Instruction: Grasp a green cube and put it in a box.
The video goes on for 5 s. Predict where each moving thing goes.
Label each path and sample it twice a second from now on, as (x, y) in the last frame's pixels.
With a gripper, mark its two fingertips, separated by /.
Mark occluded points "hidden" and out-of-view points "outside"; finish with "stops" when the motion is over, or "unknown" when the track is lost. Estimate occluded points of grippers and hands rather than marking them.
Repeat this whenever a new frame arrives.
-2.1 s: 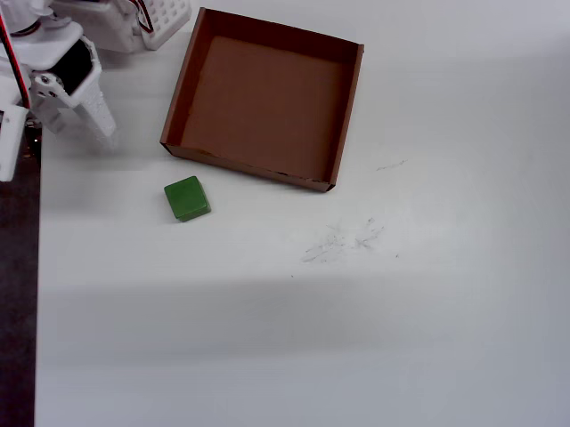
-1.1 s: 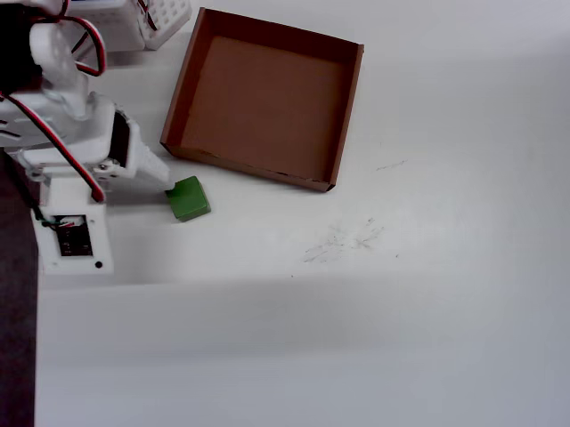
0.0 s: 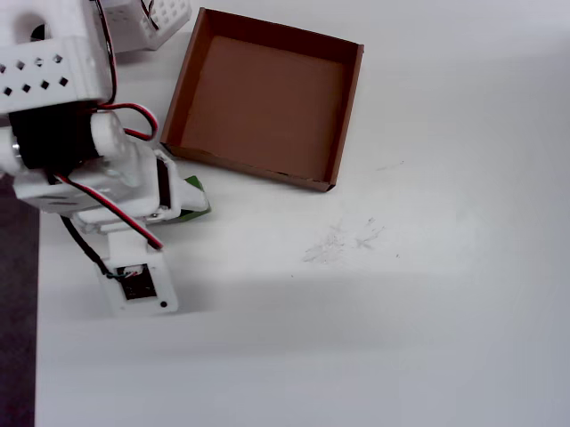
green cube: (187, 198) (187, 198) (187, 198) (187, 198) (183, 197) hidden (201, 157) hidden hidden (249, 80) (247, 73)
white robot gripper: (208, 206)/(148, 212) (216, 197)/(159, 208) (223, 191)/(166, 205) (214, 193)/(167, 206) (205, 193)/(166, 205) (199, 190)/(163, 202) (220, 155)/(184, 168) (249, 108)/(215, 125) (261, 83)/(229, 103) (264, 71)/(233, 91) (262, 63)/(231, 84)

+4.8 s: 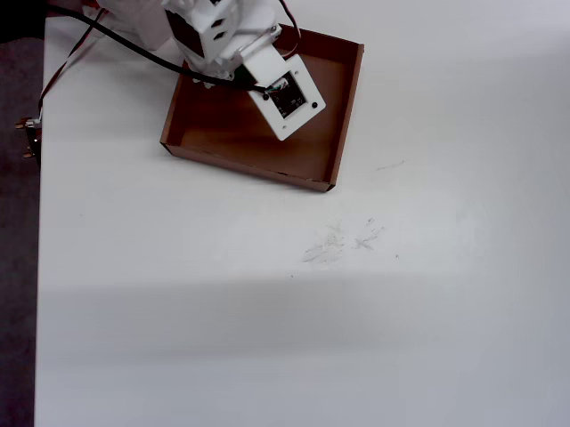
green cube: (249, 73) (242, 73) (239, 73) (235, 73) hidden (234, 73) stops
white robot gripper: (265, 63)/(233, 84) (257, 63)/(226, 84) (255, 63)/(223, 84) (259, 57)/(220, 84) (259, 80)/(206, 106) (164, 143)/(108, 142) (114, 143)/(62, 125) (113, 137)/(71, 113) stops

